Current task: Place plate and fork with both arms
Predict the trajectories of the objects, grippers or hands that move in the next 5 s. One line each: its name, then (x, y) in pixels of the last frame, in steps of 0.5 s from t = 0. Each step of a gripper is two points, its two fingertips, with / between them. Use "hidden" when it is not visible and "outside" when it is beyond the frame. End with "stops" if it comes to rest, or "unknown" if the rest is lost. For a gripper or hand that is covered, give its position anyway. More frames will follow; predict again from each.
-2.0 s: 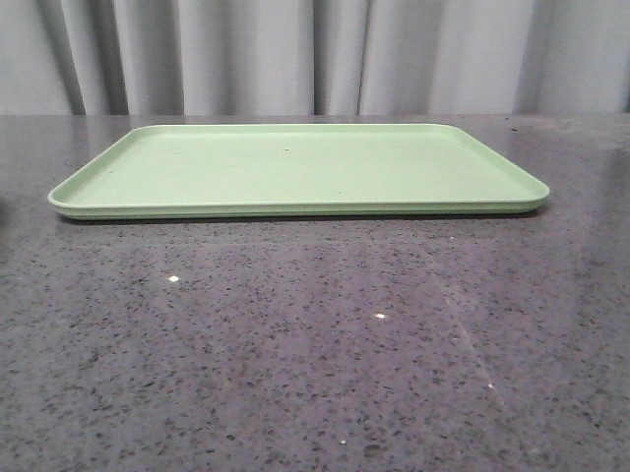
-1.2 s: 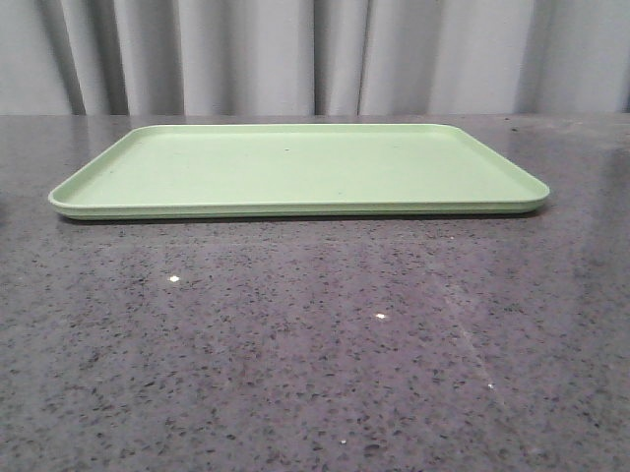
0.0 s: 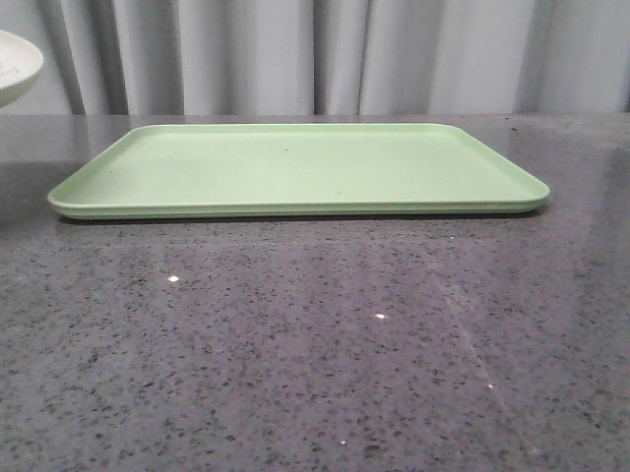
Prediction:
pale pink plate: (15, 68) (113, 63) (224, 90) (269, 121) (268, 147) (267, 155) stops
yellow fork: hidden (151, 63) (260, 87) (302, 117) (302, 143) (302, 151) stops
light blue spoon: hidden (86, 61) (202, 90) (248, 120) (250, 143) (252, 150) stops
robot's left gripper: outside outside (156, 35)/(158, 32) (181, 84)/(184, 83) (174, 92)/(193, 76) (160, 57)/(187, 34) outside outside outside stops
robot's right gripper: outside outside outside outside outside outside outside outside (318, 40)/(367, 41) (283, 107)/(327, 109) (283, 143)/(326, 144)

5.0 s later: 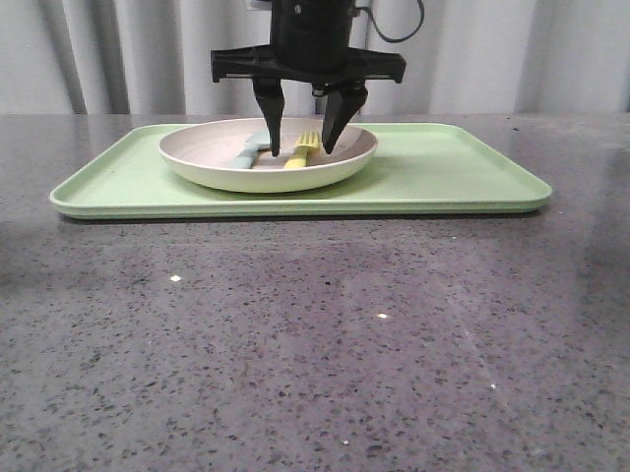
yellow fork: (302, 151) (304, 153) (351, 103) (399, 53) (425, 74) (437, 144) (455, 161) stops
robot's right gripper: (283, 143)/(326, 144) (297, 151)/(311, 152) (298, 122)/(312, 123) (374, 22)/(388, 24) (423, 82)/(437, 83) (421, 127)/(437, 127) (413, 123)/(446, 123) (430, 51)/(468, 52) outside outside outside

